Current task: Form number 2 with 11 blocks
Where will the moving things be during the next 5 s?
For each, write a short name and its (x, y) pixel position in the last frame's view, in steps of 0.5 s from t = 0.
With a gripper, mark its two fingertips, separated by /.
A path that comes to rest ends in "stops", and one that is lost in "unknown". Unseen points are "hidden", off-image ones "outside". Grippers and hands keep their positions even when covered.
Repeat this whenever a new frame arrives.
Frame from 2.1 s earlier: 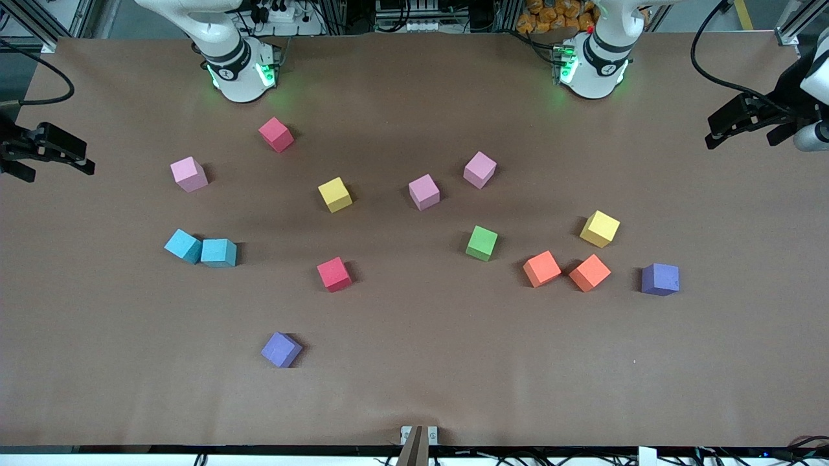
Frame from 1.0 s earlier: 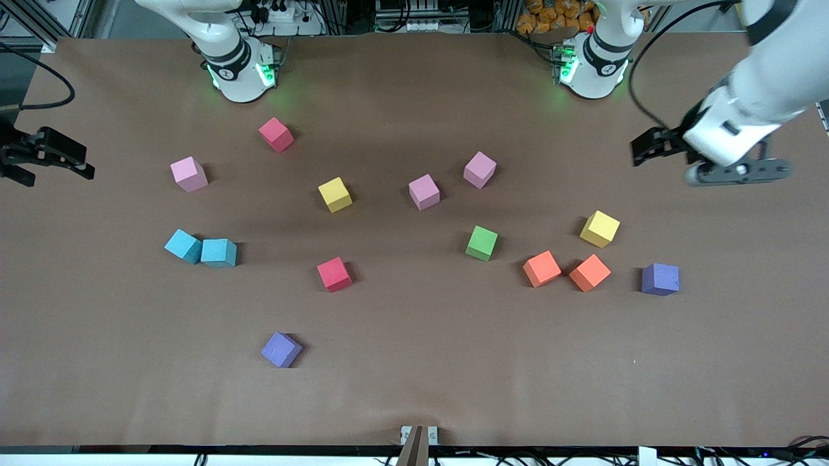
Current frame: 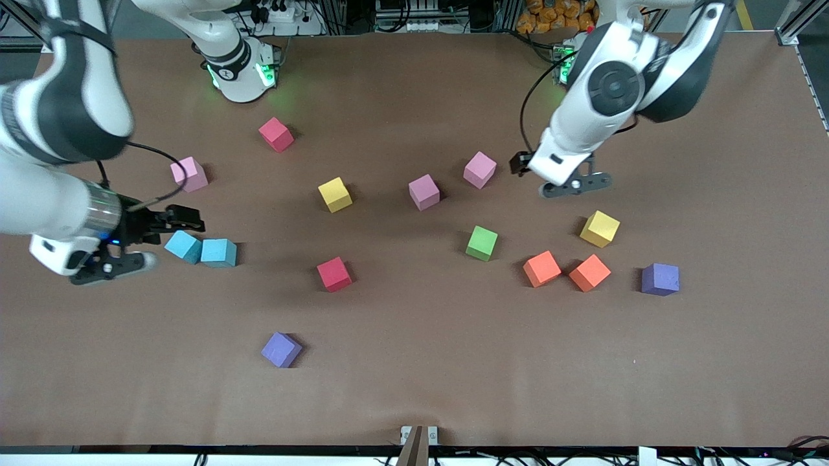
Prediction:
pink cube: (479, 170) (479, 170) (479, 170) (479, 170) (479, 170) (480, 171) (469, 163) (445, 146) (424, 135) (419, 132) (416, 135)
robot's left gripper: (519, 174)/(558, 167) (484, 175)/(517, 164) (476, 180)/(499, 158) (470, 180)/(489, 156) (470, 179)/(489, 156) (470, 174)/(485, 158) (461, 169)/(479, 160) (433, 141)/(453, 138) (415, 129)/(435, 129) (412, 127)/(432, 126) (406, 131)/(425, 130)
robot's right gripper: (160, 239)/(201, 228) (181, 255)/(220, 246) (227, 241)/(264, 227) (286, 211)/(320, 192) (306, 196)/(337, 178) (324, 194)/(353, 177) (326, 201)/(355, 184) (318, 206)/(346, 189) (317, 207)/(345, 190) (322, 204)/(341, 192) (315, 206)/(335, 196)

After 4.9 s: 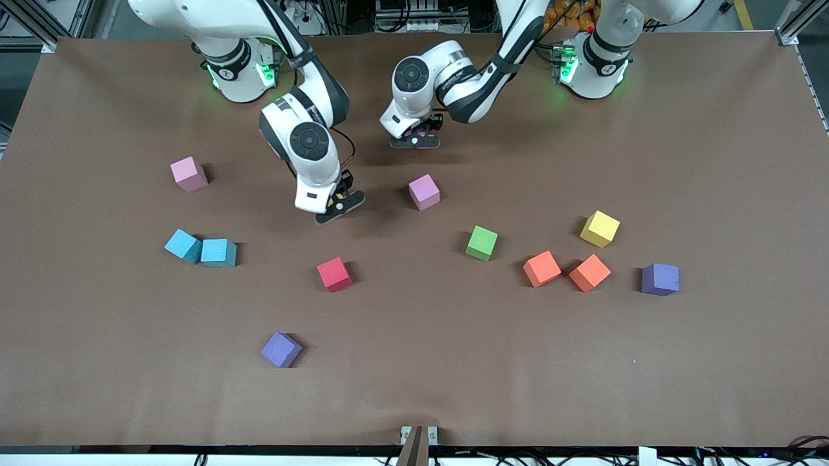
yellow cube: (332, 197) (308, 208) (303, 211) (302, 212) (303, 212) (315, 206) (348, 182) (398, 148) (440, 127) stops
robot's left gripper: (406, 130)/(426, 130) (405, 130)/(424, 130) (401, 131)/(426, 129) (395, 133)/(425, 129) (407, 140)/(438, 135) (413, 174)/(446, 165) (453, 215)/(484, 199) (522, 257)/(552, 234) (551, 272)/(579, 245) (578, 281)/(605, 253) (578, 280)/(604, 252)
robot's right gripper: (319, 205)/(338, 195) (297, 216)/(318, 207) (294, 219)/(315, 210) (293, 221)/(314, 212) (293, 222)/(315, 213) (305, 217)/(325, 205) (332, 193)/(347, 176) (394, 150)/(402, 131) (445, 135)/(446, 117) stops

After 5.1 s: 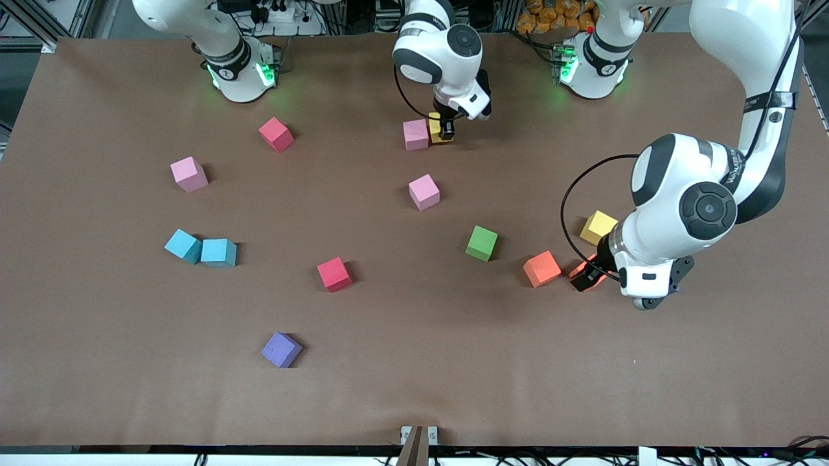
robot's left gripper: (577, 280)/(604, 252) (575, 279)/(602, 251) (572, 279)/(600, 252) (570, 280)/(599, 253) (568, 279)/(597, 253) (565, 279)/(595, 254) (566, 280)/(596, 256) (569, 281)/(601, 259) (561, 277)/(594, 256) (546, 264)/(581, 244) (536, 256)/(570, 236)
robot's right gripper: (443, 136)/(441, 118) (438, 139)/(436, 122) (436, 142)/(435, 125) (436, 146)/(436, 119) (437, 146)/(438, 118) (438, 144)/(440, 116) (438, 143)/(441, 115) (438, 149)/(444, 120) (428, 171)/(445, 143) (409, 192)/(433, 169) (407, 194)/(433, 174)

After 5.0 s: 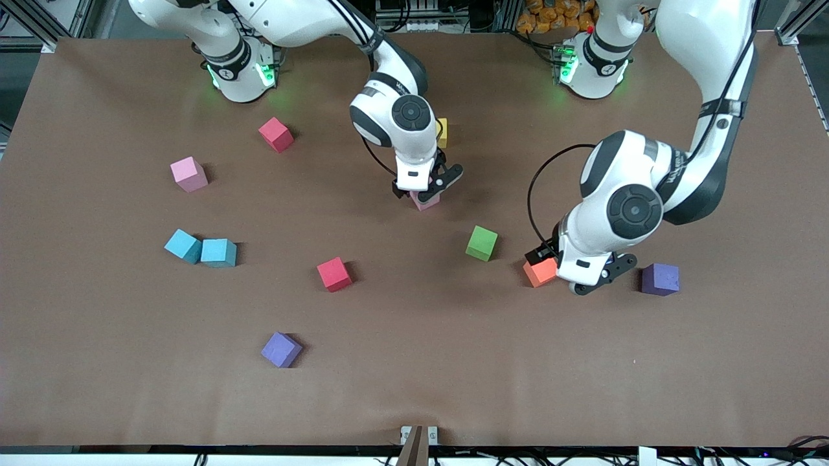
pink cube: (424, 192) (424, 192) (424, 192) (424, 192) (412, 179) (393, 158) (376, 140) (376, 141) (381, 134) (384, 134) (391, 134)
robot's left gripper: (535, 256)/(570, 236) (530, 256)/(558, 230) (509, 262)/(528, 232) (497, 264)/(510, 232) (493, 262)/(503, 230) (484, 258)/(494, 226) (474, 255)/(483, 225) (479, 257)/(487, 228) (479, 257)/(487, 238) (490, 266)/(498, 247) (493, 268)/(501, 248)
robot's right gripper: (407, 194)/(433, 174) (408, 198)/(434, 179) (406, 197)/(431, 179) (412, 195)/(427, 184) (409, 187)/(423, 173) (379, 154)/(388, 138) (364, 145)/(368, 129) (366, 148)/(369, 133) (372, 142)/(373, 126) (378, 141)/(379, 126) (385, 143)/(385, 128)

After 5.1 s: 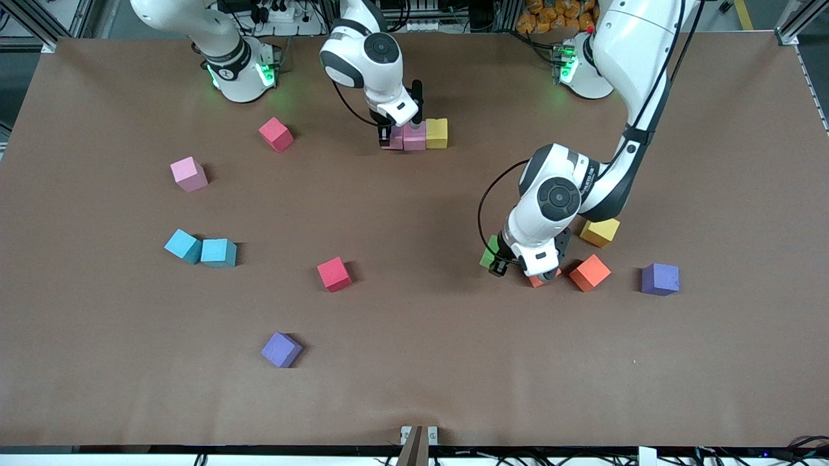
green cube: (495, 254) (497, 254) (503, 256) (502, 257) (501, 256) (504, 247) (510, 234) hidden hidden hidden (444, 176)
robot's left gripper: (494, 267)/(502, 248) (497, 268)/(505, 248) (501, 270)/(509, 250) (501, 271)/(509, 251) (498, 272)/(509, 253) (497, 257)/(516, 244) (505, 239)/(527, 232) (508, 222)/(531, 218) (469, 207)/(490, 206) (443, 197)/(464, 195) (428, 176)/(448, 176)
robot's right gripper: (385, 143)/(385, 128) (384, 144)/(385, 129) (387, 145)/(387, 127) (388, 148)/(388, 121) (389, 149)/(389, 121) (386, 146)/(387, 118) (383, 153)/(388, 123) (345, 204)/(362, 172) (300, 261)/(328, 232) (303, 293)/(333, 267) (322, 292)/(350, 267)

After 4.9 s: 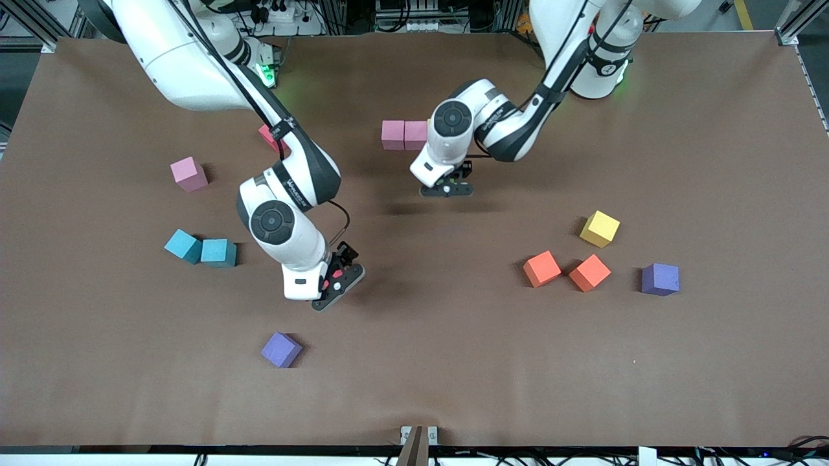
green cube: (444, 179) (442, 167) (440, 160) stops
red cube: (334, 274) (334, 274) (334, 274) (334, 274) (334, 274) (334, 274) (334, 274) (334, 275) (335, 276) (340, 272) (368, 254)
robot's left gripper: (430, 180)/(451, 179) (430, 171)/(449, 171) (428, 165)/(447, 165) (428, 163)/(448, 163) (429, 163)/(448, 162) (427, 160)/(446, 160) (427, 160)/(446, 160) (426, 160)/(449, 160) (421, 162)/(451, 161) (426, 165)/(458, 163) (436, 188)/(470, 183)
robot's right gripper: (321, 293)/(349, 268) (317, 293)/(346, 270) (319, 289)/(349, 270) (320, 291)/(350, 273) (318, 289)/(348, 270) (325, 286)/(344, 274) (325, 289)/(344, 278) (326, 289)/(345, 278) (328, 288)/(347, 279) (328, 283)/(349, 275) (365, 256)/(385, 251)

